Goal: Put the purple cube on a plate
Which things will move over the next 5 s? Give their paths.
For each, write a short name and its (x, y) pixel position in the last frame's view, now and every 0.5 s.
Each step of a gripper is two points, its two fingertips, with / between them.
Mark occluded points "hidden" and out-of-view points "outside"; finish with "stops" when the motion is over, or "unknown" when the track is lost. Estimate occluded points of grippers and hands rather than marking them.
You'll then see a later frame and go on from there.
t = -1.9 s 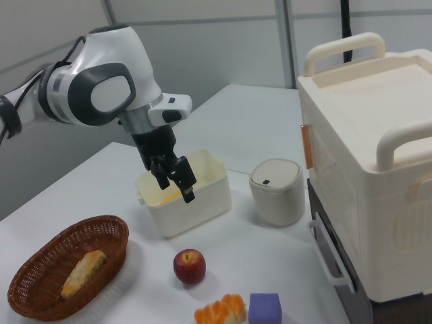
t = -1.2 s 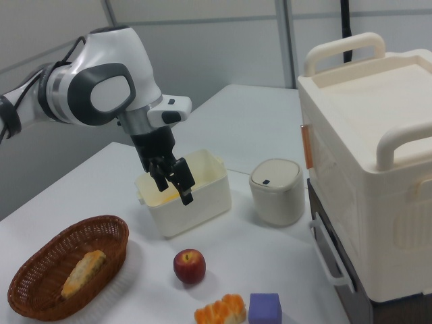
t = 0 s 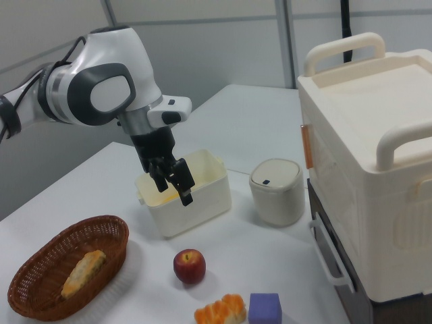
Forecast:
gripper: (188, 203)/(166, 191) (188, 203)/(165, 191) (177, 211)/(155, 199) (166, 215)/(144, 204) (195, 240)/(167, 227) (236, 279)/(200, 266) (259, 300)/(221, 287) (277, 315)/(239, 304) (287, 320)/(250, 309) (289, 321)/(251, 311) (291, 322)/(251, 314)

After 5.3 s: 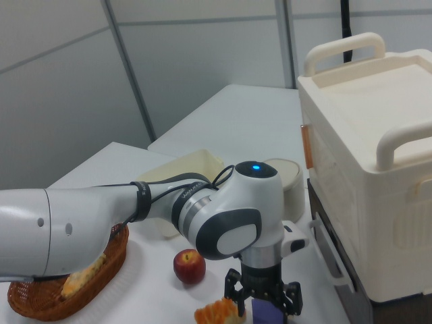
purple cube: (269, 313) (265, 313) (261, 312) (257, 311) (256, 309) (255, 308) (254, 310) (253, 313) (253, 315) (255, 315) (257, 315)
gripper: outside/(244, 314) outside/(240, 315) (278, 322)/(241, 312) (273, 319)/(249, 312) (270, 317)/(245, 309) (271, 322)/(245, 314) (271, 322)/(245, 315) (271, 323)/(245, 314) outside outside outside/(248, 322)

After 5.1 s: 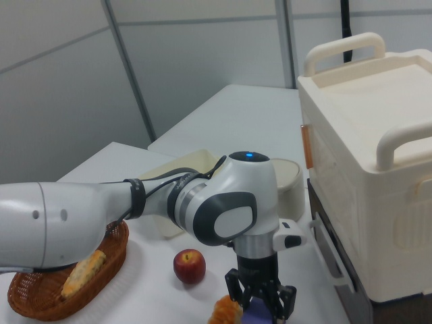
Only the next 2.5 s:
gripper: outside/(250, 321) outside outside outside (228, 258)/(192, 242) (176, 224)/(145, 211)

